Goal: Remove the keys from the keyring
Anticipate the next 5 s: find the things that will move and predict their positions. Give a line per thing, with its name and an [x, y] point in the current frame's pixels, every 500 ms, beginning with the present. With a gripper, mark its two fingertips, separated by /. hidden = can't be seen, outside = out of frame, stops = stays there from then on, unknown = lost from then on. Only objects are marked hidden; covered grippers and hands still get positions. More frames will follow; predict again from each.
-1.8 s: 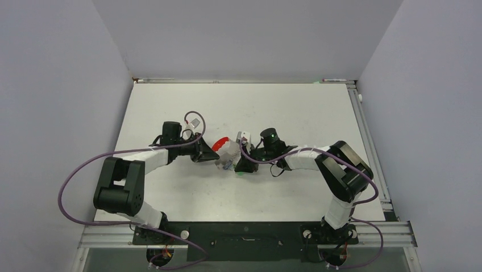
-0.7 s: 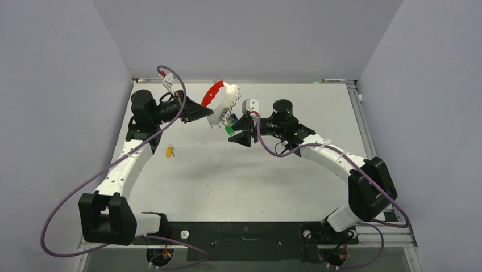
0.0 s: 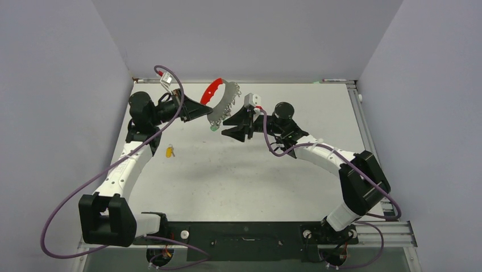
metal keyring with red handle: [221, 101] [220, 102] [219, 101] [218, 104] [217, 109] [217, 120] [221, 141] [226, 157] stops
green-tagged key: [215, 127] [219, 131] [221, 128] [220, 129] [222, 131] [226, 139] [235, 158] [241, 171] stops
robot's left gripper: [212, 109]/[212, 109] [212, 110]/[212, 110] [211, 109]/[211, 109] [210, 111]/[210, 111] [210, 113]/[210, 113] [208, 129]/[208, 129] [214, 156]/[214, 156] [218, 164]/[220, 163] [202, 143]/[208, 143] [210, 162]/[211, 166] [231, 162]/[231, 165]
robot's right gripper: [222, 131]/[223, 124] [219, 130]/[220, 128] [218, 132]/[218, 128] [218, 133]/[218, 132] [218, 133]/[218, 132] [224, 144]/[224, 143] [233, 160]/[233, 160] [237, 168]/[237, 168] [239, 171]/[239, 171] [241, 171]/[241, 170] [243, 172]/[243, 172]

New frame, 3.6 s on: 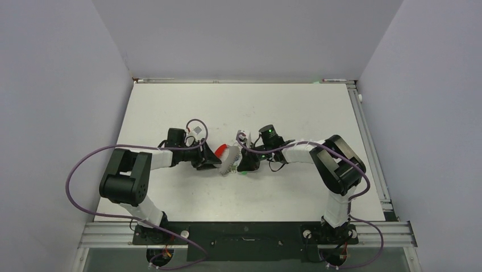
green-tagged key: [241, 172] [240, 171] [239, 171] [238, 170] [236, 169] [235, 169] [234, 168] [233, 167] [232, 167] stops
robot's left gripper: [216, 165]/[220, 162] [194, 132]/[200, 136] [216, 169]/[215, 172] [235, 163]/[234, 165] [239, 166]/[238, 168] [239, 166]/[239, 166] [239, 166]/[239, 166] [239, 164]/[239, 164] [239, 164]/[239, 164] [238, 166]/[238, 166] [242, 165]/[242, 165]
robot's right gripper: [238, 169]/[238, 169] [239, 171]/[239, 171] [242, 171]/[242, 171] stops

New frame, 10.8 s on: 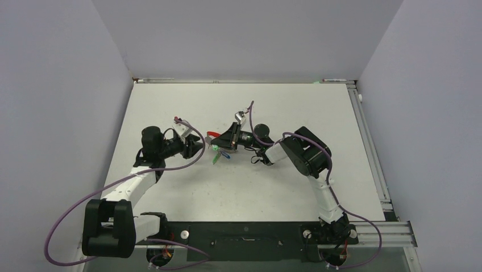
green-tagged key: [216, 158] [216, 156] [217, 155] [217, 153] [217, 151] [217, 150] [218, 148] [218, 146] [218, 145] stops
robot's left gripper: [201, 139]/[204, 143] [204, 141]/[207, 146] [200, 139]/[203, 143] [208, 141]/[211, 144] [209, 141]/[211, 145] [209, 139]/[212, 143] [209, 136]/[211, 139] [210, 137]/[210, 137] [210, 134]/[210, 134] [209, 135]/[212, 139] [212, 135]/[216, 140]

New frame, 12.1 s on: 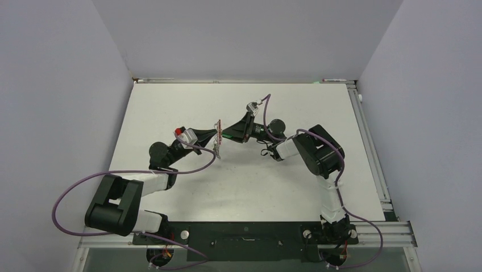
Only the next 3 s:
robot's right gripper: [223, 131]/[223, 133] [233, 122]/[233, 119] [227, 107]/[227, 104] [231, 129]/[231, 123] [223, 126]/[222, 119] [220, 126]/[220, 124] [220, 126]/[219, 125]

